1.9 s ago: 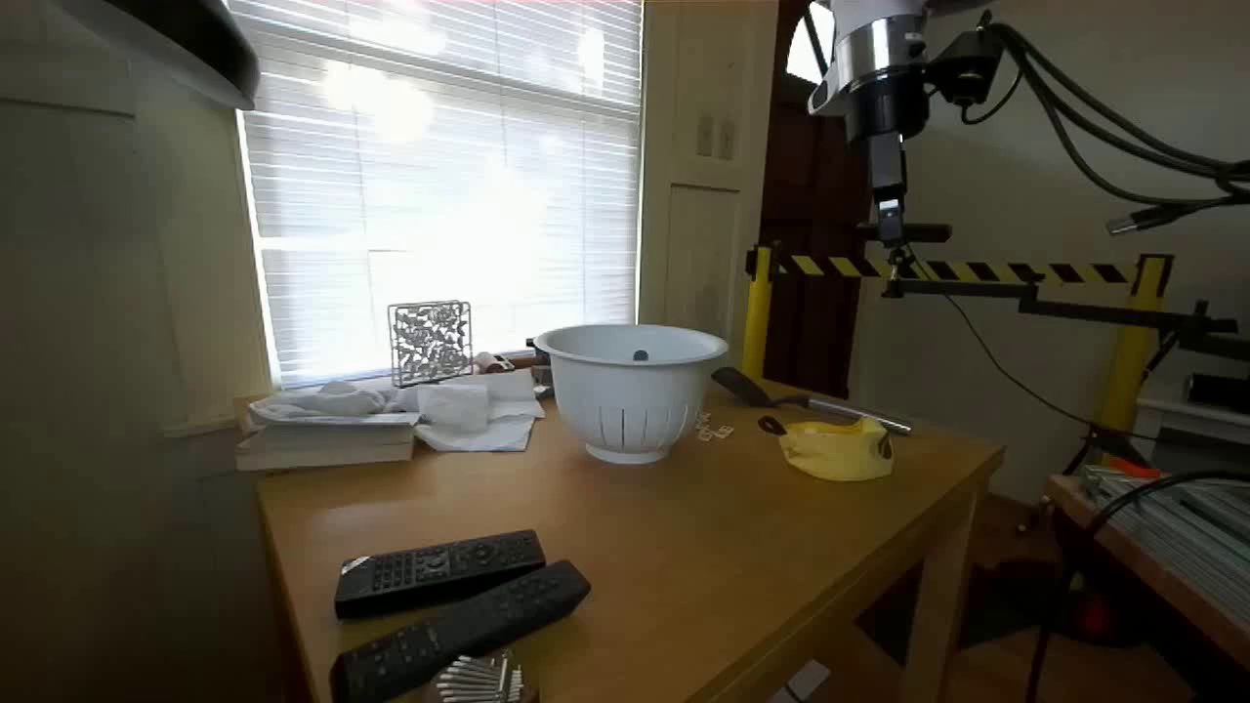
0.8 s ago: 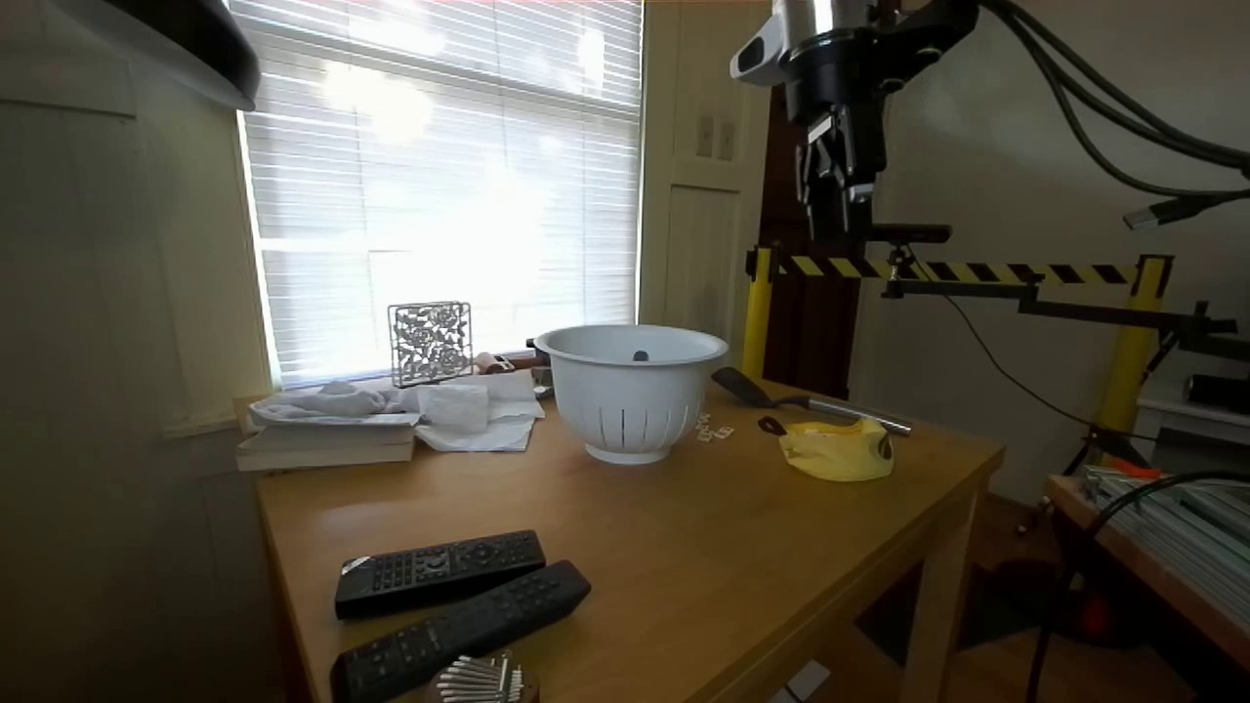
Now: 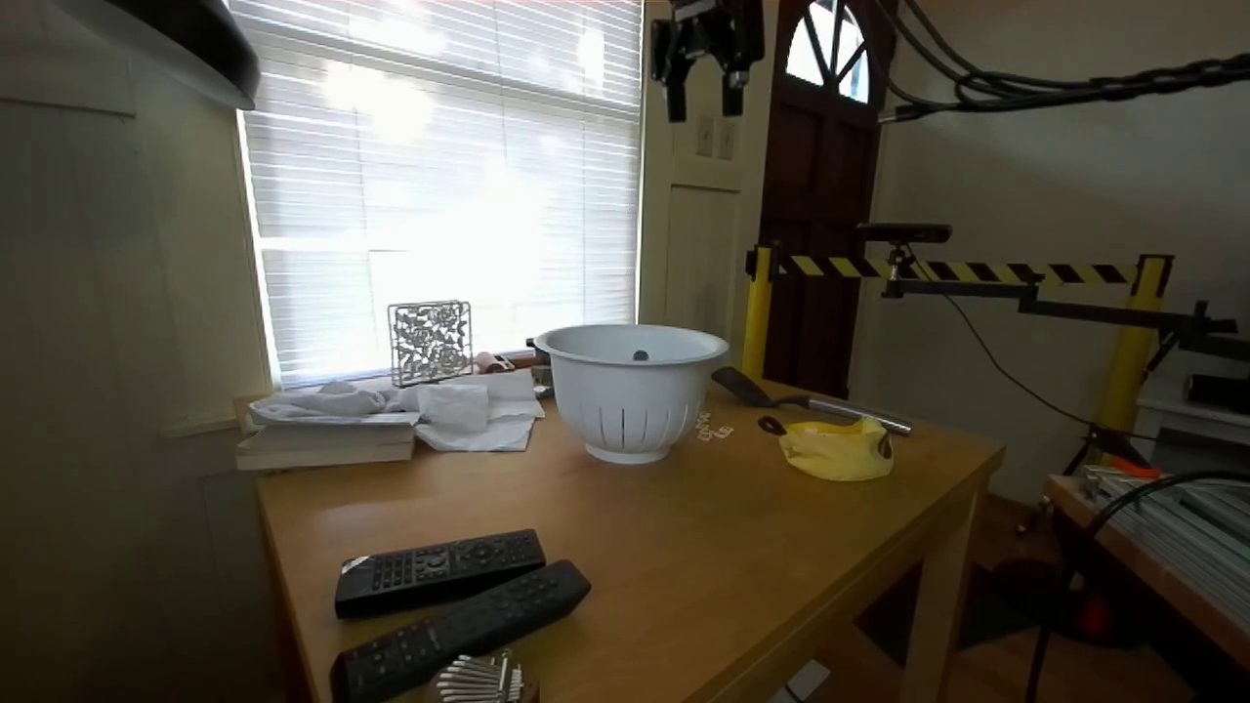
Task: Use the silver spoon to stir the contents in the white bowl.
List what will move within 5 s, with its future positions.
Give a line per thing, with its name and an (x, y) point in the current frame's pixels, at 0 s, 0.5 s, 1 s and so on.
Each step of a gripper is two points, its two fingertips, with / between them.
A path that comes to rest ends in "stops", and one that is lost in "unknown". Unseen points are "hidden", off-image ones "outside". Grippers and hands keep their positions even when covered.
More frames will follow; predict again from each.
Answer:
gripper: (680, 120)/(729, 115) (650, 106)/(695, 109) (648, 105)/(694, 108) (628, 155)/(674, 163) (626, 225)/(672, 236) (640, 272)/(690, 283) (641, 275)/(691, 286) (662, 316)/(716, 322) (650, 330)/(707, 338) (636, 337)/(695, 345) (624, 344)/(680, 353)

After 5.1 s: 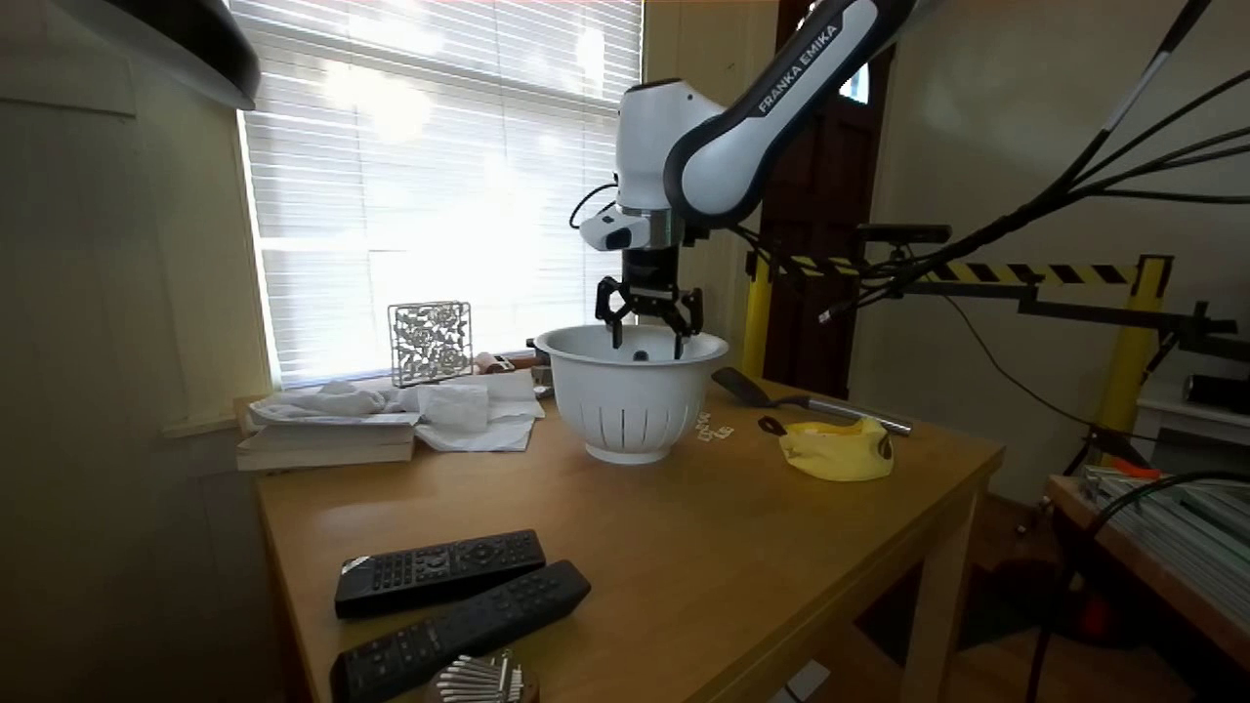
gripper: (620, 345)/(676, 355) (615, 348)/(668, 360) (612, 357)/(665, 369) (616, 364)/(668, 376) (617, 368)/(669, 379) (614, 371)/(666, 383) (625, 378)/(652, 384) (630, 378)/(651, 383) (635, 378)/(652, 382) (638, 375)/(665, 381) (649, 376)/(671, 381)

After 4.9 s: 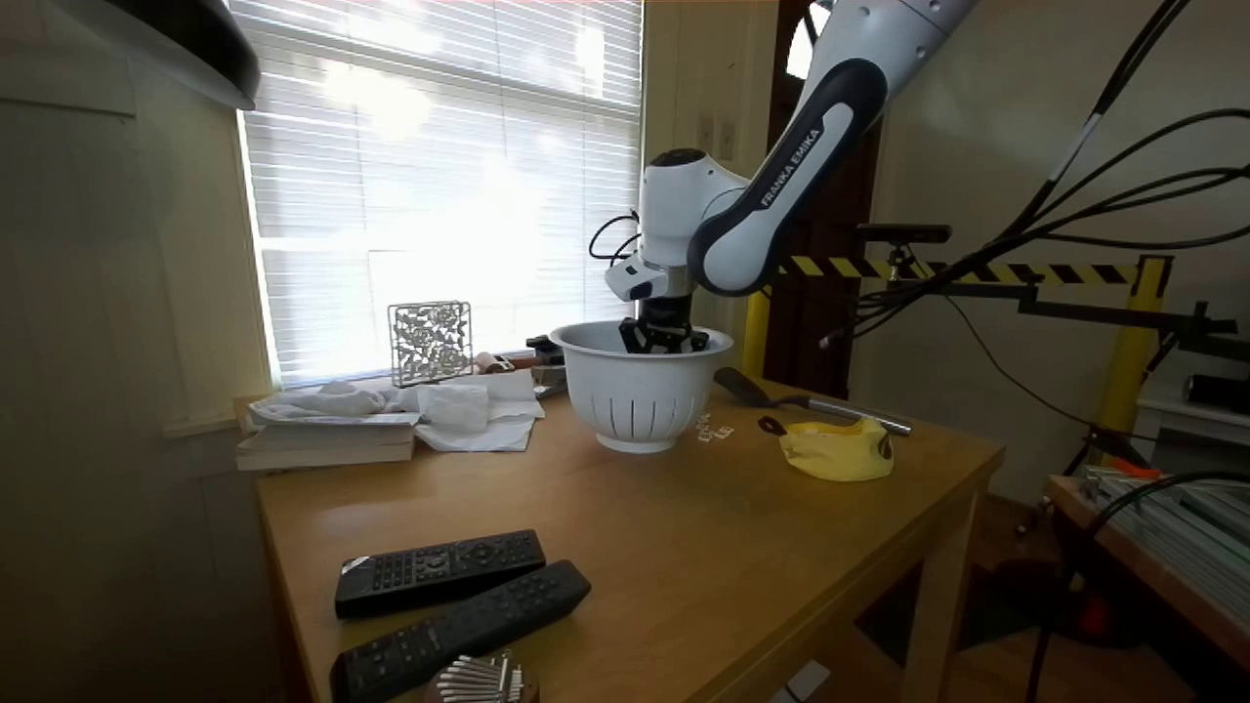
silver spoon: hidden hidden hidden hidden (656, 363) (646, 342) (646, 312) (646, 298) (642, 295) (646, 306) (655, 329)
gripper: (647, 376)/(671, 381) (654, 377)/(673, 381) (668, 380)/(671, 380) (677, 377)/(679, 378) (681, 354)/(684, 355) (655, 321)/(657, 322) (639, 288)/(642, 288) (621, 224)/(623, 225) (631, 243)/(633, 244) (632, 270)/(634, 270) (633, 298)/(635, 298)

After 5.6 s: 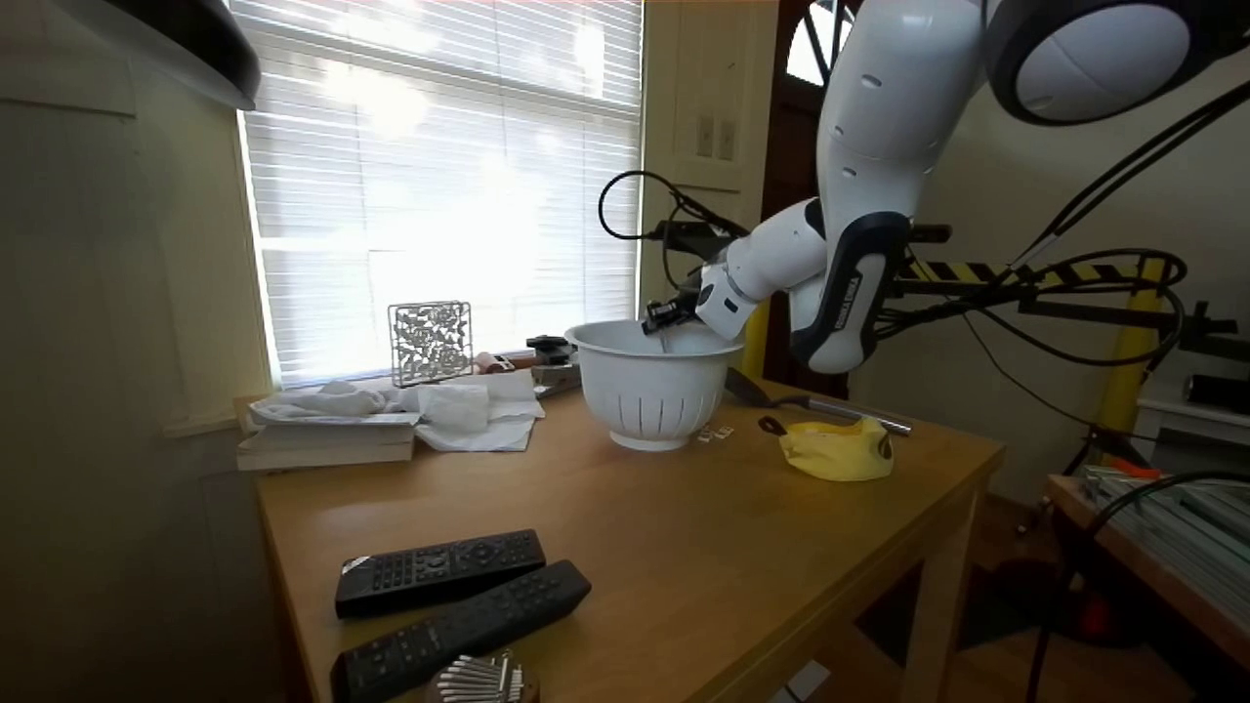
silver spoon: (666, 355) (670, 366) (664, 374) (649, 355) hidden hidden hidden (695, 383) (691, 375) (683, 359) (691, 346)
white slotted bowl: (654, 381) (661, 381) (674, 383) (674, 383) (682, 380) (690, 377) (698, 377) (703, 387) stops
gripper: (643, 331)/(645, 331) (647, 338)/(649, 338) (638, 354)/(640, 354) (620, 327)/(622, 328) (626, 298)/(627, 298) (652, 317)/(654, 317) (668, 341)/(669, 340) (669, 360)/(670, 360) (659, 361)/(661, 360) (648, 332)/(649, 333) (653, 317)/(654, 317)

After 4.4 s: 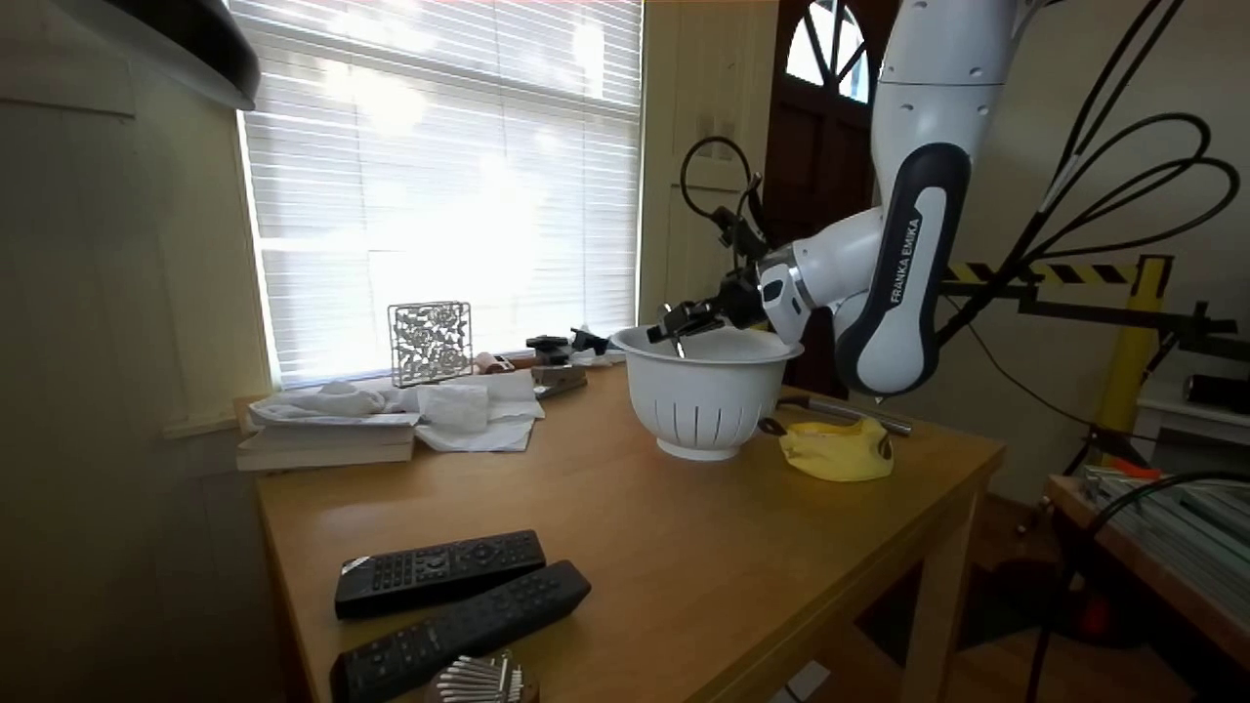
silver spoon: (684, 363) (686, 346) (708, 349) (717, 359) (700, 367) (683, 364) (673, 320) (662, 279) (634, 282) (638, 328) (652, 389)
gripper: (649, 339)/(650, 339) (649, 318)/(650, 318) (673, 322)/(675, 321) (688, 339)/(689, 339) (681, 355)/(682, 354) (653, 346)/(654, 345) (647, 314)/(649, 314) (632, 233)/(633, 234) (595, 237)/(597, 239) (596, 373)/(599, 374) (607, 408)/(610, 409)

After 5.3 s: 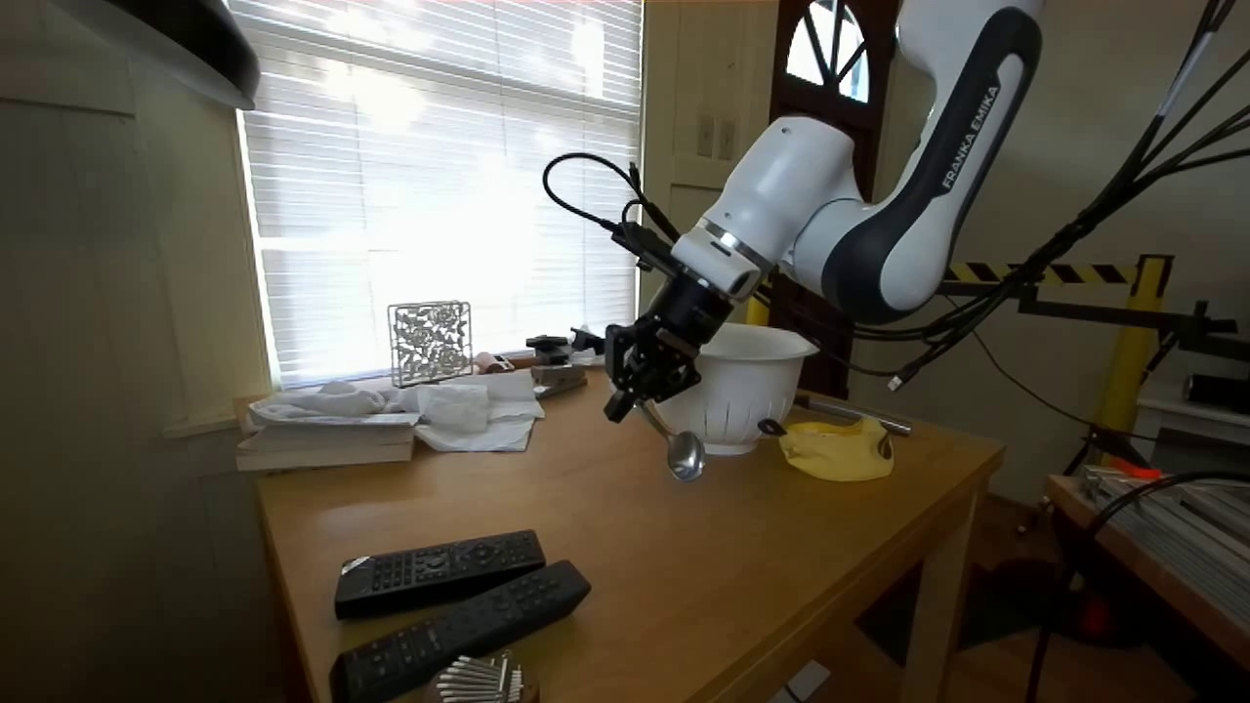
silver spoon: (662, 430) (647, 457) (633, 484) (618, 510) (609, 517) stops
gripper: (610, 417)/(612, 418) (588, 452)/(591, 453) (570, 481)/(573, 482) (567, 488)/(570, 489) (550, 481)/(581, 486) (546, 433)/(600, 444) (558, 368)/(608, 381) (594, 295)/(635, 287) (654, 274)/(685, 248) (684, 204)/(728, 193) (731, 203)/(788, 198)

